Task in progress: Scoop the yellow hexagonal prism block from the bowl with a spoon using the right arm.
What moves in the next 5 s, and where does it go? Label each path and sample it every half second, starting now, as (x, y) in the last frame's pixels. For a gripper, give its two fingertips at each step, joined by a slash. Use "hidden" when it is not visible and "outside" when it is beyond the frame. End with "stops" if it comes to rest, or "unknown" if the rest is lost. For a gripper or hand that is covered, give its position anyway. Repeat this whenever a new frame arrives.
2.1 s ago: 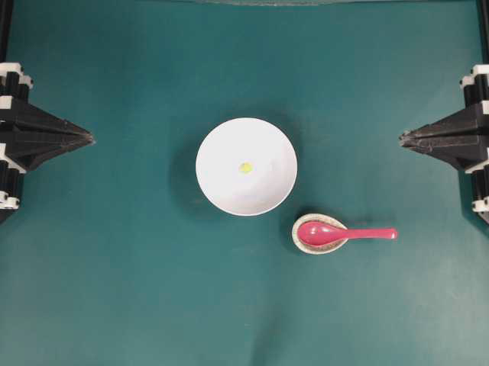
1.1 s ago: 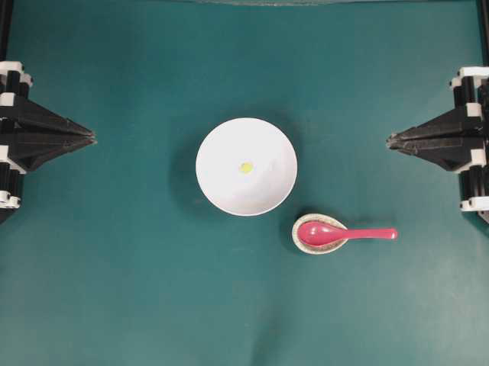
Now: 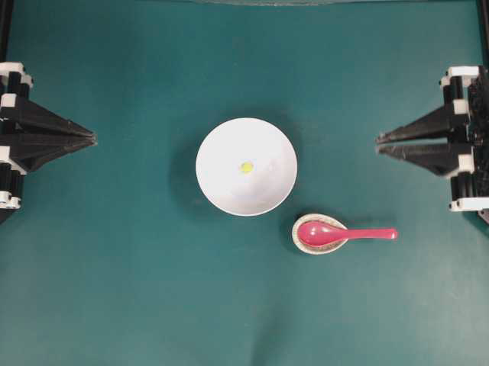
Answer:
robot's right gripper: (387, 162)/(385, 124) (375, 169)/(372, 119) (364, 188)/(359, 140) (387, 217)/(378, 172) (386, 219)/(379, 178) (379, 235)/(376, 196) (373, 247)/(371, 208) (370, 246)/(370, 208) (370, 247)/(370, 211) (368, 253)/(368, 217) (368, 254)/(368, 217)

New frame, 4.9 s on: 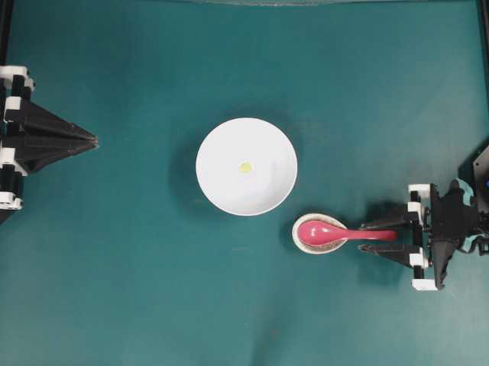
red spoon: (342, 234) (342, 233) (342, 233) (342, 233) (342, 233) (341, 231) (340, 224) (319, 187) (301, 151) (293, 148) (281, 156)
robot's right gripper: (368, 254)/(368, 217) (362, 248)/(364, 213) (361, 247)/(364, 212) (361, 252)/(362, 215) (360, 252)/(362, 216) (360, 243)/(361, 218) (362, 242)/(362, 214) (348, 202)/(347, 172) (329, 157)/(331, 131) (320, 158)/(323, 131) (303, 177)/(305, 154)

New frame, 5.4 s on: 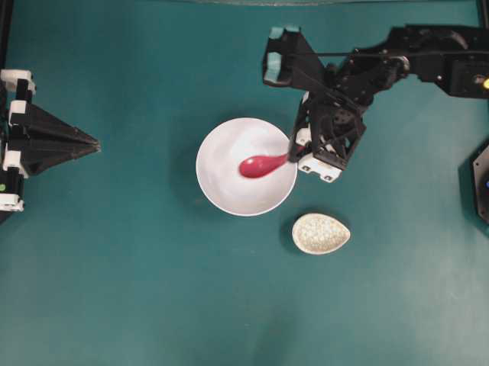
red spoon: (270, 162) (283, 154) (279, 164) (277, 162) (275, 157) (269, 160) (262, 162) (253, 165) (246, 166) (242, 166) (240, 159)
yellow hexagonal block: hidden (246, 168) (246, 168) (246, 168) (246, 168) (240, 169) (232, 170) (222, 172) (217, 172) (213, 170) (211, 162)
robot's right gripper: (296, 170)/(299, 147) (305, 156)/(312, 131) (299, 167)/(305, 142) (291, 163)/(296, 138) (291, 164)/(297, 140) (287, 170)/(292, 145) (274, 169)/(280, 145) (262, 174)/(267, 150) (253, 173)/(259, 149) stops

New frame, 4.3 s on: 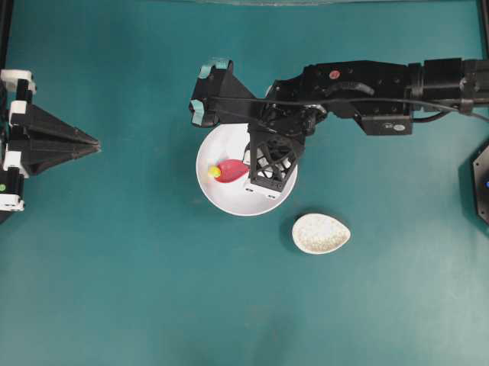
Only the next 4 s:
red spoon: (242, 168) (241, 161) (239, 154) (238, 147) (248, 136) (258, 125) (267, 116) stops
yellow hexagonal block: (214, 172) (212, 165) (210, 157) (208, 150) (221, 138) (235, 126) (246, 116) stops
robot's right gripper: (252, 173)/(258, 149) (251, 172)/(257, 148) (251, 169)/(257, 145) (251, 153)/(257, 127) (251, 140)/(257, 113) (281, 128)/(287, 99) (296, 129)/(301, 100) stops

